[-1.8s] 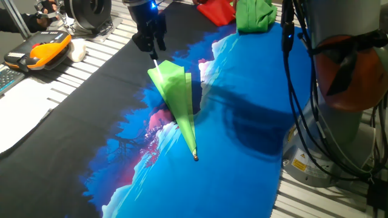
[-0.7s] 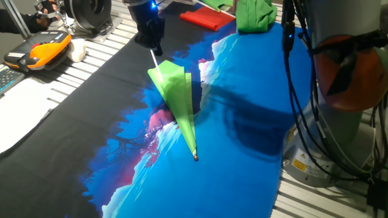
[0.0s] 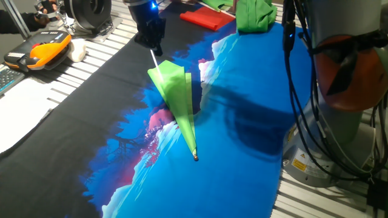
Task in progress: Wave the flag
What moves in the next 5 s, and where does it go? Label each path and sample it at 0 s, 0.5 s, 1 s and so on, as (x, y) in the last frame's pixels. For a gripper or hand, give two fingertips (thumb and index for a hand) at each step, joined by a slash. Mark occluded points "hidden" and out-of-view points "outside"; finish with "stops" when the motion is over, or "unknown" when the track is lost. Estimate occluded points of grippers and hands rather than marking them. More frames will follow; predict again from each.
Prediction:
green flag on white stick: (175, 98) (175, 98) (175, 98) (175, 98) (175, 98) (175, 98) (175, 98) (169, 102) (165, 106) stops
red-handled tool: hidden hidden hidden hidden hidden hidden (166, 23) (161, 30) (175, 18) hidden hidden
human hand on the right: outside outside outside outside outside outside (162, 7)/(158, 12) (160, 15)/(156, 18) (169, 2)/(162, 8) outside outside
gripper: (159, 54)/(159, 54) (159, 54)/(159, 54) (159, 54)/(159, 54) (159, 53)/(159, 53) (159, 53)/(159, 53) (156, 53)/(158, 51) (157, 52)/(159, 51) (157, 55)/(157, 55) (157, 56)/(157, 56) (156, 56)/(156, 56) (145, 61)/(145, 61)

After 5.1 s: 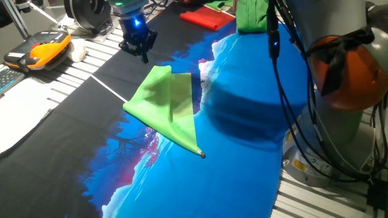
gripper: (145, 61)/(145, 61) (147, 60)/(147, 60) (147, 60)/(147, 60) (147, 60)/(147, 60) (147, 60)/(147, 60) (130, 66)/(132, 64) (118, 72)/(120, 70) (112, 79)/(119, 75) (114, 90)/(121, 86) (115, 96)/(121, 92) (120, 98)/(125, 95)

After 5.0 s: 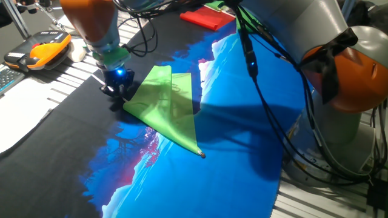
green flag on white stick: (165, 106) (167, 102) (168, 98) (170, 94) (172, 90) (174, 90) (166, 99) (159, 108) (154, 115) (158, 113) (162, 112)
gripper: (121, 98)/(125, 95) (122, 97)/(123, 96) (120, 92)/(121, 91) (125, 83)/(126, 82) (127, 71)/(129, 70) (131, 63)/(132, 62) (132, 61)/(134, 61) (128, 62)/(130, 62) (126, 63)/(128, 63) (127, 60)/(129, 60) (129, 59)/(130, 58)

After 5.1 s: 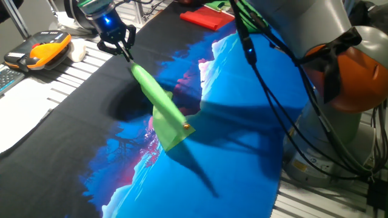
green flag on white stick: (163, 111) (169, 105) (176, 99) (181, 94) (184, 89) (186, 86) (187, 87) (185, 93) (182, 96) (178, 99) (173, 102)

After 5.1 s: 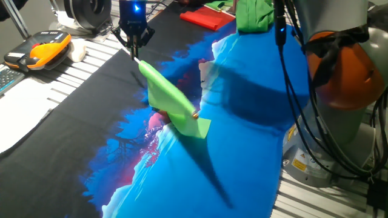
green flag on white stick: (172, 102) (169, 111) (170, 116) (173, 114) (175, 116) (175, 114) (180, 108) (188, 104) (185, 111) (185, 113) (185, 106)
gripper: (133, 58)/(135, 58) (133, 58)/(135, 58) (134, 59)/(136, 58) (133, 64)/(134, 63) (133, 63)/(135, 63) (133, 64)/(135, 63) (139, 56)/(141, 55) (144, 52)/(145, 52) (141, 56)/(143, 55) (141, 56)/(142, 55) (139, 52)/(141, 51)

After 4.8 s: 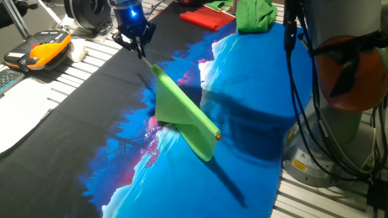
green flag on white stick: (184, 113) (187, 96) (199, 84) (211, 80) (213, 80) (203, 86) (188, 95) (173, 102) (155, 100) (155, 102) (171, 103)
gripper: (141, 56)/(142, 55) (140, 44)/(142, 43) (144, 21)/(146, 20) (139, 18)/(140, 17) (140, 17)/(142, 16) (141, 16)/(143, 15) stops

